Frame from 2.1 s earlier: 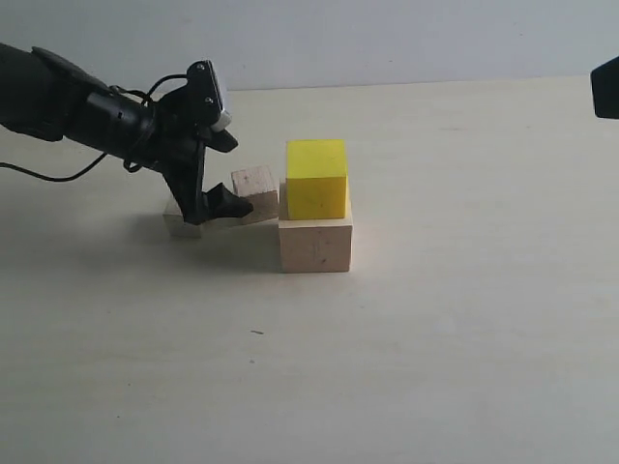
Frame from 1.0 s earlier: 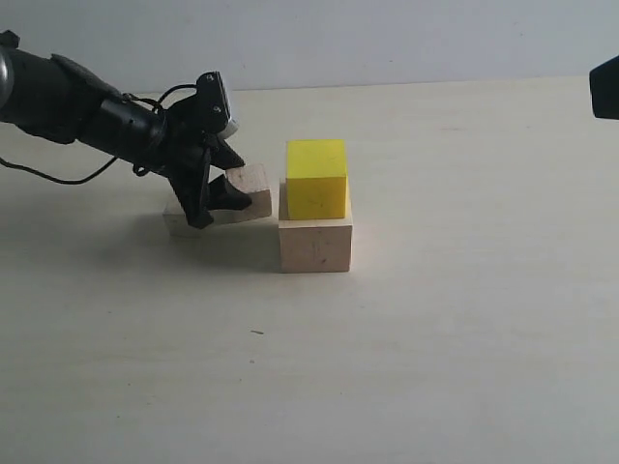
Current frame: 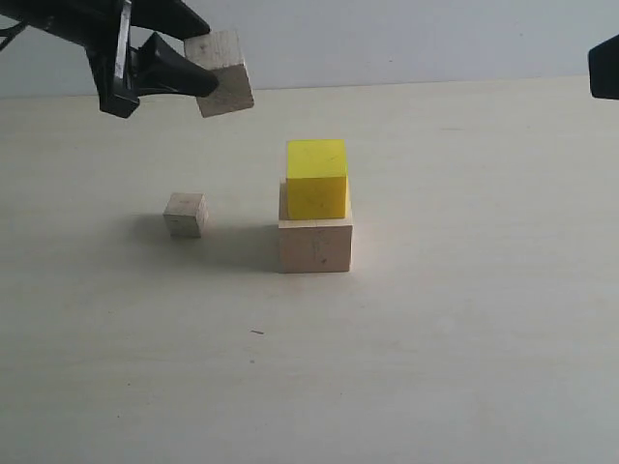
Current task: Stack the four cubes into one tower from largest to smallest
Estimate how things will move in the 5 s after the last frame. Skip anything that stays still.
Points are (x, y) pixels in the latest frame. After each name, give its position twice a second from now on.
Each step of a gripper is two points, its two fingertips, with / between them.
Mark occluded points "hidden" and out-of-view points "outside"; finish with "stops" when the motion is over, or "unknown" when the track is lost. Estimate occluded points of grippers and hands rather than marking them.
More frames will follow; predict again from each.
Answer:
medium wooden cube: (220, 73) (276, 78) (304, 105) (315, 117) (317, 123) (317, 135) stops
robot's left gripper: (211, 37)/(219, 91) (273, 21)/(276, 76) (309, 82)/(308, 131) (309, 78)/(313, 126) (311, 97)/(313, 142) (311, 101)/(312, 147) stops

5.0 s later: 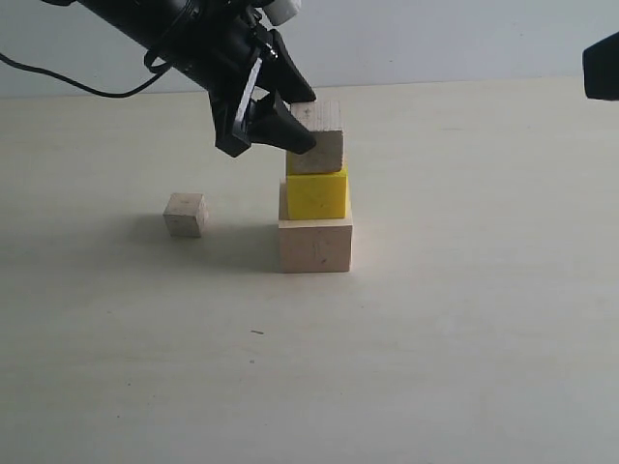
small wooden cube: (185, 215) (185, 215) (185, 215) (185, 215) (185, 215) (185, 215) (185, 215) (185, 215) (184, 214) (181, 209) (191, 159)
robot's left gripper: (310, 103)/(311, 149) (310, 98)/(312, 153) (315, 99)/(317, 153) outside/(257, 44) (150, 34)/(182, 62) (149, 135)/(198, 134) (156, 169)/(207, 173) (156, 170)/(210, 174) (159, 198)/(211, 203) (168, 208)/(203, 211) (146, 148)/(183, 156)
robot's right gripper: (576, 78)/(577, 78) (576, 82)/(577, 82) (576, 82)/(577, 82) (576, 82)/(576, 82) (576, 71)/(576, 72) (576, 58)/(577, 58) (580, 49)/(580, 49) stops

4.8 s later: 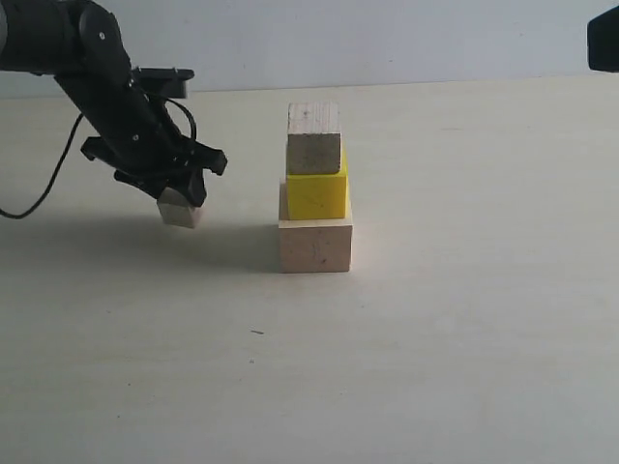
small wooden cube: (180, 206) (207, 88) (245, 44) (261, 53) (281, 62) (297, 68) (300, 73) (308, 68) (322, 53) (323, 65) (310, 83)
robot's left gripper: (163, 196)/(199, 200) (151, 10)/(189, 16) (227, 40)/(277, 29) (240, 50)/(292, 40) (271, 63)/(326, 52) (281, 69)/(338, 56) (279, 68)/(336, 56) (289, 74)/(342, 65) (300, 52)/(355, 42) (300, 62)/(354, 53) (287, 77)/(341, 69)
robot's right gripper: (580, 49)/(580, 49) (581, 50)/(582, 50) (580, 59)/(581, 59) (580, 60)/(581, 60) outside outside outside outside stops

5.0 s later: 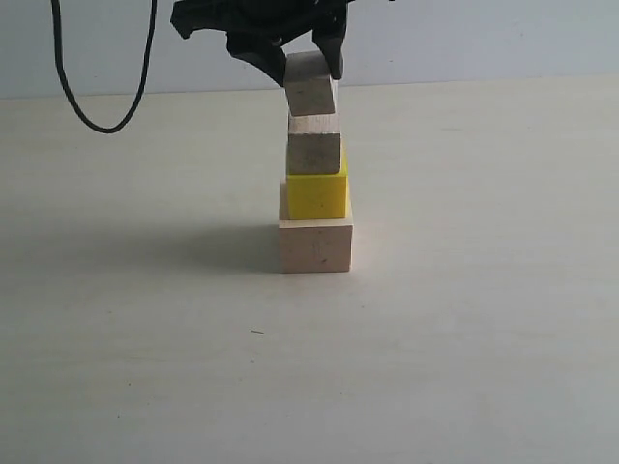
small wooden cube: (310, 83) (309, 85) (308, 86) (307, 85) (307, 84) (308, 94) stops
robot's left gripper: (287, 77)/(341, 69) (286, 78)/(340, 70) (285, 81)/(339, 72) (282, 79)/(336, 71) (282, 79)/(336, 71) (286, 90)/(339, 84) (286, 90)/(339, 84) (273, 90)/(355, 79) (274, 66)/(361, 50) (273, 88)/(359, 73) (280, 91)/(367, 76)

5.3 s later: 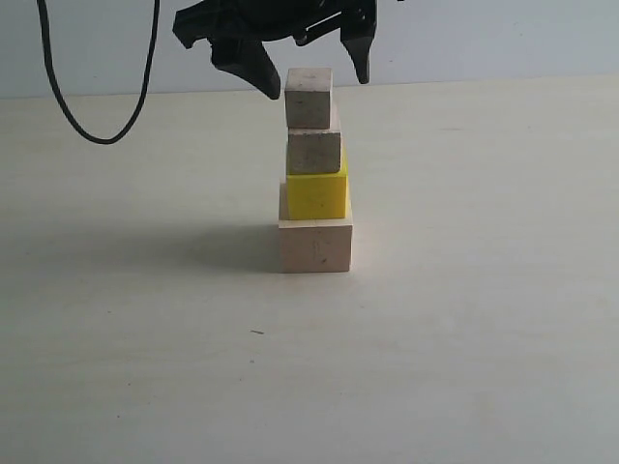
robot's left gripper: (281, 91)/(367, 76) (288, 105)/(373, 91) (289, 105)/(374, 91) (289, 105)/(374, 91) (293, 107)/(378, 92) (293, 107)/(378, 92) (288, 91)/(375, 77) outside outside (86, 140)/(87, 140) (172, 191)/(172, 191)
robot's right gripper: outside outside outside outside outside outside outside outside (612, 166)/(612, 166) (427, 175)/(427, 175) (414, 150)/(414, 151)

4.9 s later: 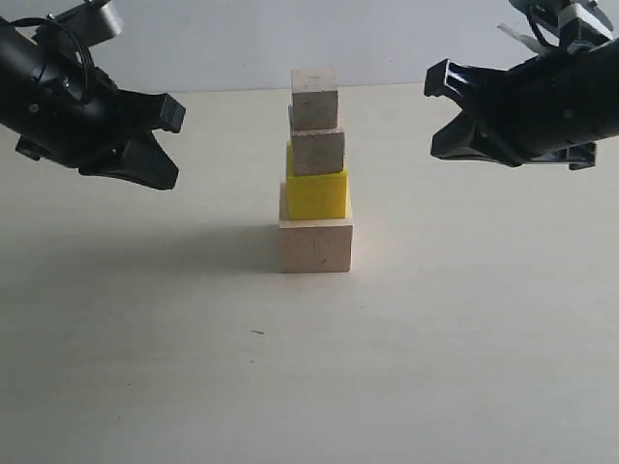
robot's left gripper: (172, 179)/(173, 179) (158, 176)/(159, 176) (191, 126)/(191, 126) (209, 116)/(210, 116) (215, 114)/(215, 114) (216, 116)/(216, 116) stops
robot's right gripper: (435, 151)/(435, 151) (376, 166)/(376, 166) (381, 145)/(381, 146) (363, 151)/(364, 151) (367, 149)/(367, 150) (366, 143)/(366, 143) (372, 120)/(372, 121) (349, 160)/(349, 160) (347, 159)/(347, 160) stops

